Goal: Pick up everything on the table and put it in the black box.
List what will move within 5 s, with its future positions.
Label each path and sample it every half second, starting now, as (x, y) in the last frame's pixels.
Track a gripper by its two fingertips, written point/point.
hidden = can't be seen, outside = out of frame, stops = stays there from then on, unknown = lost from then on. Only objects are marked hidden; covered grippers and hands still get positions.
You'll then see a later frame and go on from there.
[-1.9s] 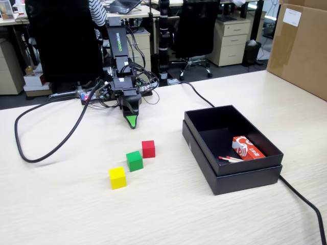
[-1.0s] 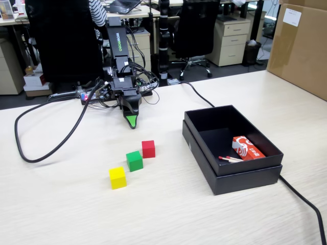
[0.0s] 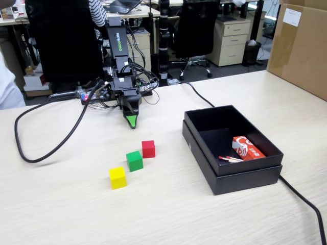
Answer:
red cube: (149, 149) (149, 149) (149, 149) (149, 149) (149, 149) (148, 147) (166, 140) (188, 132) (207, 128) (211, 138) (211, 138)
black robot gripper: (133, 127)/(133, 128) (133, 127)/(134, 128) (136, 126)/(139, 125) (144, 138)/(148, 142) (148, 144)/(153, 153) (147, 145)/(151, 154) (164, 140)/(169, 146) (186, 134)/(193, 137) (204, 129)/(214, 131) (198, 128)/(210, 131) (164, 116)/(173, 114)

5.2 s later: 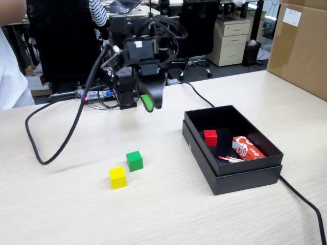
green cube: (134, 161) (134, 161) (134, 161) (171, 118) (207, 104) (222, 123) (229, 132) stops
yellow cube: (118, 178) (118, 178) (118, 178) (118, 178) (118, 178) (118, 178) (118, 178) (118, 178) (118, 178) (118, 178) (152, 162)
black robot gripper: (150, 111)/(158, 108) (134, 147)/(137, 151) (134, 158)/(138, 170) (170, 121)/(177, 124) (204, 108)/(216, 105) (213, 123)/(229, 121) (206, 116)/(225, 114) (173, 114)/(185, 110) (114, 149)/(113, 154) (115, 170)/(114, 183) (148, 157)/(153, 167)

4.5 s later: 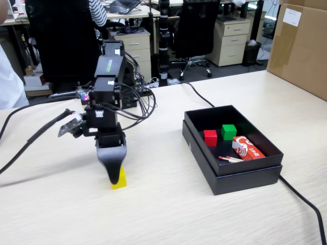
yellow cube: (118, 178) (152, 162) (186, 145) (220, 129) (219, 141) (217, 145) stops
black robot gripper: (115, 170)/(114, 183) (148, 157)/(153, 167) (182, 144)/(191, 150) (215, 131)/(229, 134) (212, 139)/(229, 144) (203, 111)/(223, 102) (170, 89)/(183, 72) (131, 109)/(133, 101) (132, 123)/(133, 118) (133, 127)/(133, 128) (133, 127)/(133, 128)

